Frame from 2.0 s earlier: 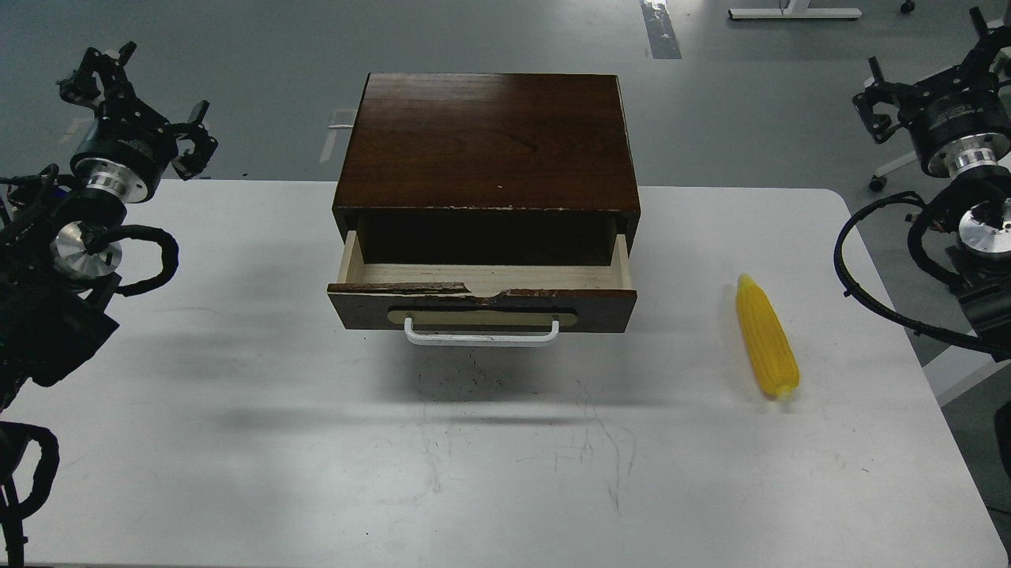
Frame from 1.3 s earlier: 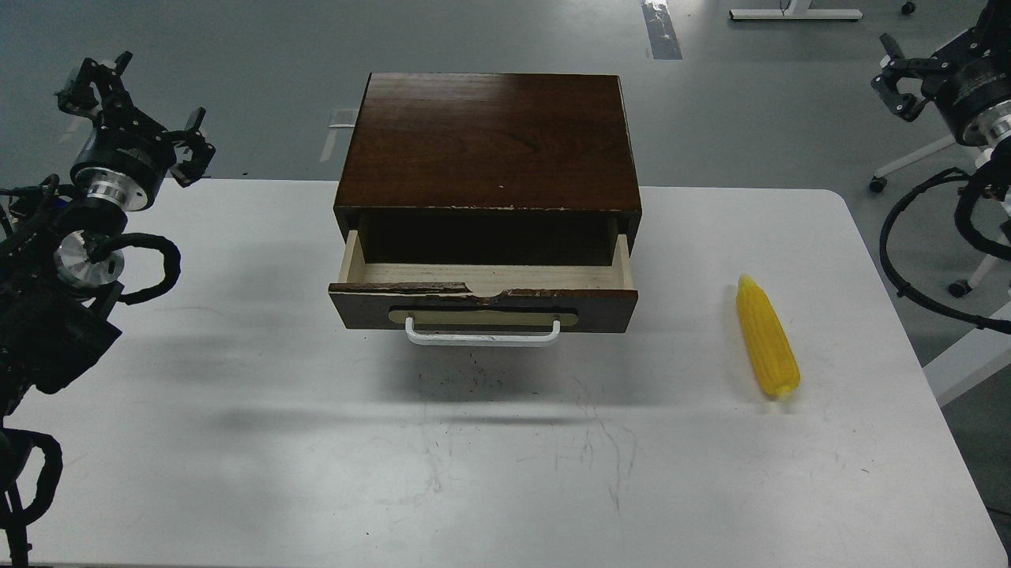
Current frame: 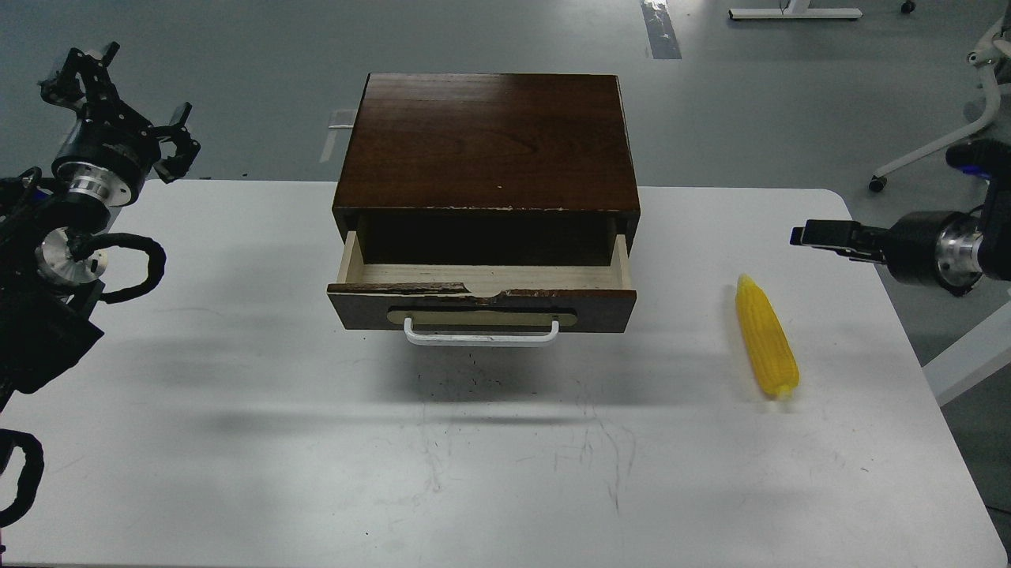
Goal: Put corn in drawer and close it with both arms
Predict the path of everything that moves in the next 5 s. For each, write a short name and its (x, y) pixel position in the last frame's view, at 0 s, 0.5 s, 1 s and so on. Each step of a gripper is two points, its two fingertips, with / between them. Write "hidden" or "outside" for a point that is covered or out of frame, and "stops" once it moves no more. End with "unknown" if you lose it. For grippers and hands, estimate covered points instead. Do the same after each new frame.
yellow corn cob: (768, 338) (768, 338) (761, 220) (754, 103) (687, 54) (594, 136) (501, 218) (471, 272) stops
robot's left gripper: (108, 45)/(177, 99) (80, 44)/(153, 98) (61, 41)/(136, 96) (64, 42)/(135, 99) (79, 38)/(145, 98) (36, 18)/(122, 69) (38, 24)/(123, 75) (25, 23)/(111, 75) (40, 21)/(107, 75) outside/(255, 7) (531, 113)/(517, 120)
robot's right gripper: (799, 241)/(853, 258) (760, 314)/(797, 325) (756, 321)/(767, 323) (790, 197)/(790, 197) (648, 10)/(648, 10) (467, 158)/(467, 158) (472, 247)/(477, 224) (469, 270)/(478, 218) (445, 156)/(486, 100) outside outside/(833, 21)

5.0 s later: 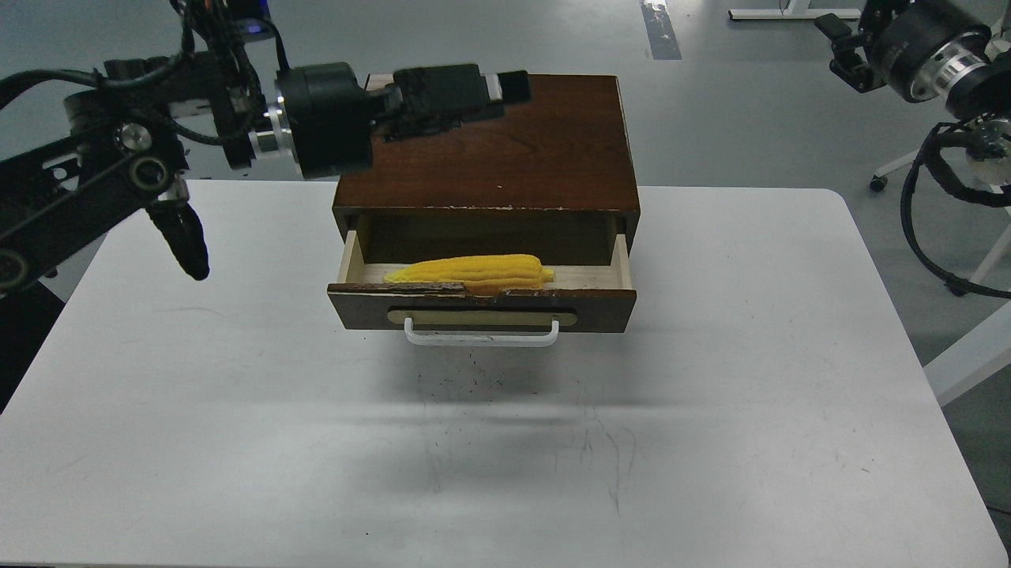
yellow corn cob: (474, 275) (474, 275) (474, 275) (474, 275) (474, 275) (475, 260) (476, 247) (477, 233) hidden hidden hidden
wooden drawer with white handle: (483, 286) (483, 286) (483, 286) (483, 286) (483, 286) (483, 275) (483, 261) (485, 250) (485, 234) (485, 227) (485, 226)
robot's left gripper: (533, 123)/(520, 128) (520, 328)/(520, 328) (508, 366)/(508, 366) (479, 368)/(479, 368) (466, 361)/(466, 361) (455, 342)/(455, 342) (451, 325)/(451, 325) (446, 311)/(446, 311) (448, 290)/(448, 290) (449, 278)/(449, 278) (465, 287)/(465, 287)
robot's right gripper: outside/(834, 24) outside/(896, 45) (966, 82)/(884, 130) (967, 82)/(885, 129) (974, 90)/(894, 138) (986, 91)/(904, 139) (991, 90)/(909, 139) (993, 90)/(910, 138) stops

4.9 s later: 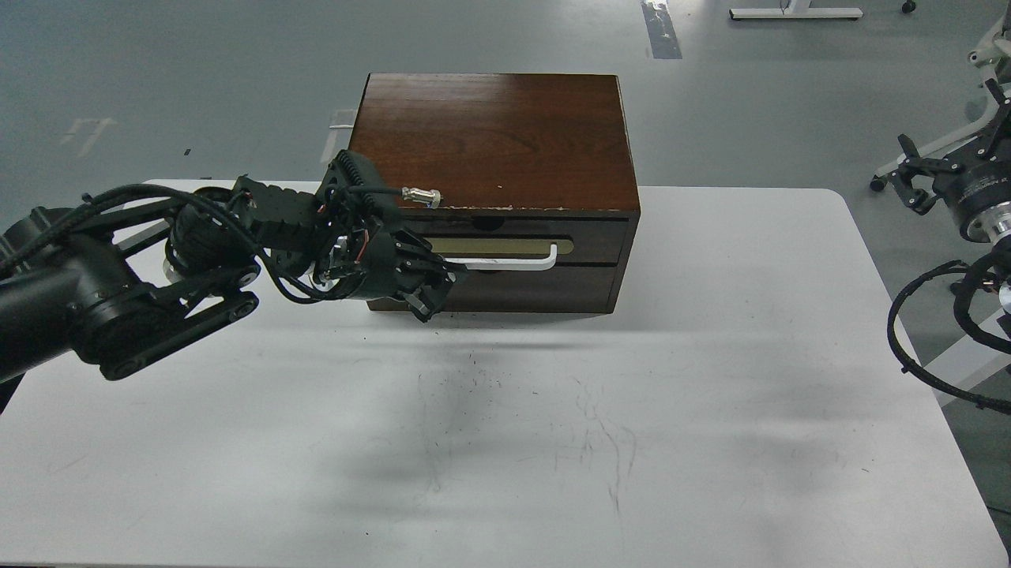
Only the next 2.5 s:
robot's left gripper: (456, 278)/(456, 278) (494, 287)/(494, 287) outside outside/(185, 33) (81, 50)/(162, 98) (155, 94)/(217, 146)
robot's right gripper: (999, 89)/(916, 138) outside/(938, 134) outside/(971, 108) outside/(966, 82) (962, 57)/(875, 98) (910, 70)/(833, 114)

